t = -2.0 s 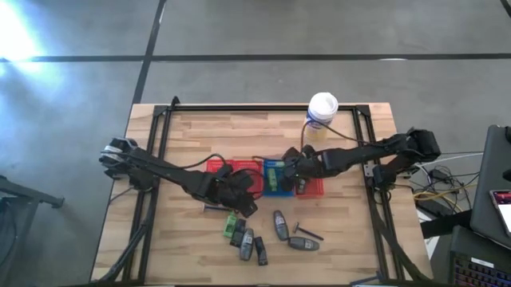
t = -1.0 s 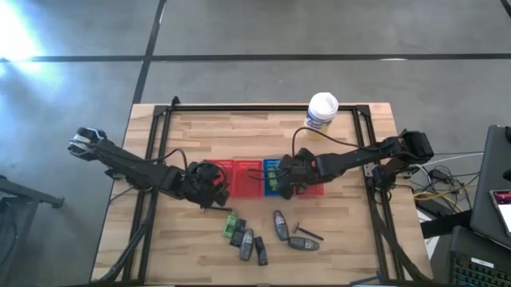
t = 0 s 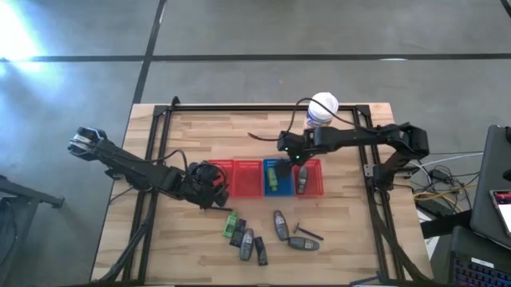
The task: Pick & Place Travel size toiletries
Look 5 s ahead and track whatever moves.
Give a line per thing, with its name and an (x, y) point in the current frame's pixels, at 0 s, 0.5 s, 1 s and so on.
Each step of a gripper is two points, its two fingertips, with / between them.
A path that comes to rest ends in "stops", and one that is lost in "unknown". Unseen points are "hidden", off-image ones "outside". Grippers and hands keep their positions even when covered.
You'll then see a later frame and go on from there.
robot's right gripper: (280, 169)/(291, 161) (276, 169)/(286, 163) (277, 166)/(282, 162) (279, 172)/(282, 170) (278, 175)/(284, 169) (281, 179)/(290, 171) (278, 185)/(289, 177) (276, 186)/(286, 179) (281, 183)/(284, 180) (281, 165)/(284, 161) (281, 171)/(283, 166)

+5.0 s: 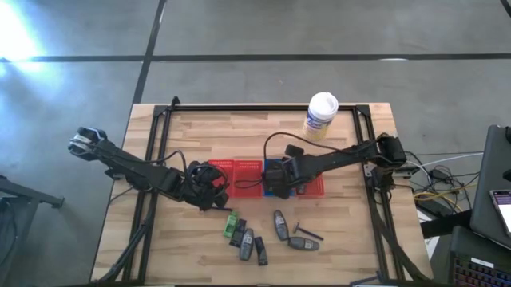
green bottle: (231, 224) (231, 224) (231, 224) (231, 226) (233, 228) hidden (239, 226) (239, 226) (241, 222) (250, 209) (262, 194)
robot's left gripper: (222, 175)/(230, 183) (222, 174)/(230, 182) (222, 175)/(230, 182) (224, 198)/(232, 205) (233, 215)/(242, 221) (234, 221)/(242, 229) (231, 226)/(238, 235) (228, 226)/(234, 235) (230, 224)/(234, 231) (242, 204)/(246, 211) (254, 191)/(257, 199)
robot's right gripper: (281, 171)/(283, 166) (279, 184)/(282, 174) (275, 186)/(281, 172) (279, 182)/(286, 170) (283, 178)/(289, 166) (292, 179)/(298, 166) (293, 177)/(301, 164) (295, 179)/(304, 165) (287, 188)/(294, 174) (277, 191)/(283, 182) (275, 192)/(280, 184)

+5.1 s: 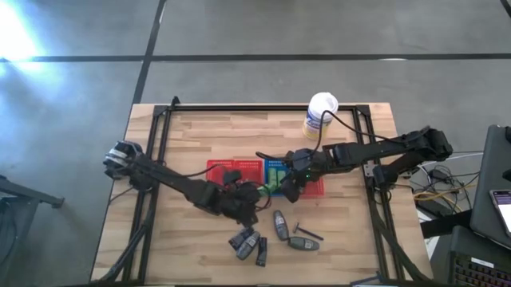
green bottle: (264, 191) (270, 187) (273, 185) (273, 184) (275, 182) (280, 168) (281, 167) (281, 167) (278, 169) (277, 174) (277, 176)
robot's left gripper: (256, 189)/(259, 197) (261, 187)/(264, 196) (265, 185)/(268, 194) (265, 185)/(268, 193) (263, 184)/(267, 194) (248, 191)/(254, 202) (235, 190)/(241, 200) (221, 179)/(226, 188) (218, 173)/(223, 182) (219, 171)/(224, 180) (220, 176)/(224, 185)
robot's right gripper: (275, 192)/(280, 184) (273, 193)/(279, 182) (272, 192)/(278, 183) (273, 190)/(278, 184) (275, 185)/(277, 182) (282, 171)/(286, 167) (285, 168)/(290, 165) (281, 167)/(286, 165) (276, 173)/(282, 170) (275, 183)/(285, 178) (276, 193)/(288, 187)

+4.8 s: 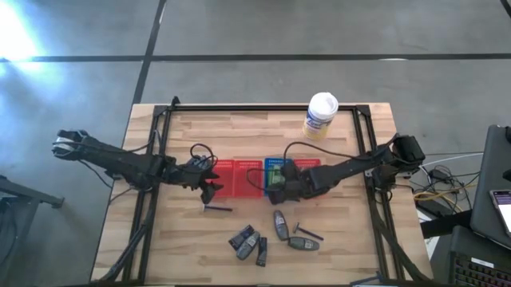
robot's left gripper: (220, 176)/(224, 185) (219, 177)/(224, 185) (220, 179)/(225, 186) (220, 184)/(225, 191) (222, 187)/(226, 195) (215, 198)/(217, 208) (213, 205)/(212, 216) (214, 207)/(214, 216) (214, 210)/(213, 217) (214, 210)/(214, 213) (215, 212)/(215, 213)
robot's right gripper: (275, 187)/(287, 181) (275, 202)/(287, 194) (272, 208)/(285, 198) (272, 208)/(285, 197) (272, 207)/(284, 198) (274, 208)/(283, 201) (274, 206)/(283, 199) (274, 205)/(284, 197) stops

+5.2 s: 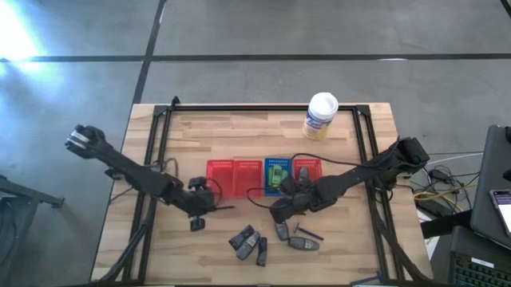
blue razor: (220, 208) (225, 184) (226, 174) (223, 173) (221, 176) (219, 180) stops
robot's left gripper: (215, 208)/(215, 209) (221, 187)/(222, 188) (224, 178)/(224, 178) (222, 178)/(222, 178) (219, 181)/(223, 180) (226, 176)/(230, 178) (229, 185)/(232, 189) stops
robot's right gripper: (272, 206)/(286, 195) (272, 200)/(284, 191) (268, 179)/(279, 173) (270, 175)/(280, 169) (270, 174)/(281, 167) (269, 181)/(281, 173) (271, 195)/(284, 185) (285, 216)/(297, 208) (302, 231)/(311, 221) (312, 237)/(316, 225) (313, 239)/(317, 227)

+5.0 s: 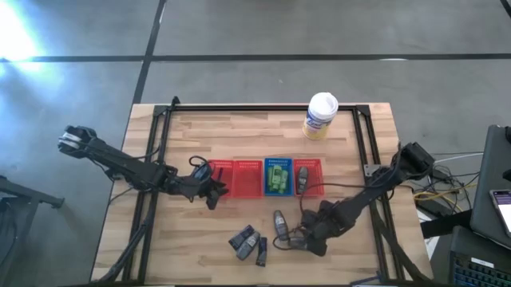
robot's left gripper: (226, 185)/(229, 189) (226, 184)/(229, 189) (225, 185)/(228, 189) (225, 185)/(228, 190) (227, 185)/(230, 190) (236, 182)/(237, 188) (236, 171)/(238, 175) (240, 163)/(242, 168) (242, 166)/(242, 172) (247, 166)/(247, 172) (251, 169)/(251, 173)
robot's right gripper: (313, 239)/(317, 227) (314, 239)/(318, 228) (304, 236)/(309, 223) (305, 233)/(308, 225) (308, 227)/(308, 226) (292, 191)/(293, 190) (272, 167)/(273, 167) (250, 163)/(250, 163) (243, 161)/(244, 160) (240, 163)/(240, 162) (240, 165)/(241, 164)

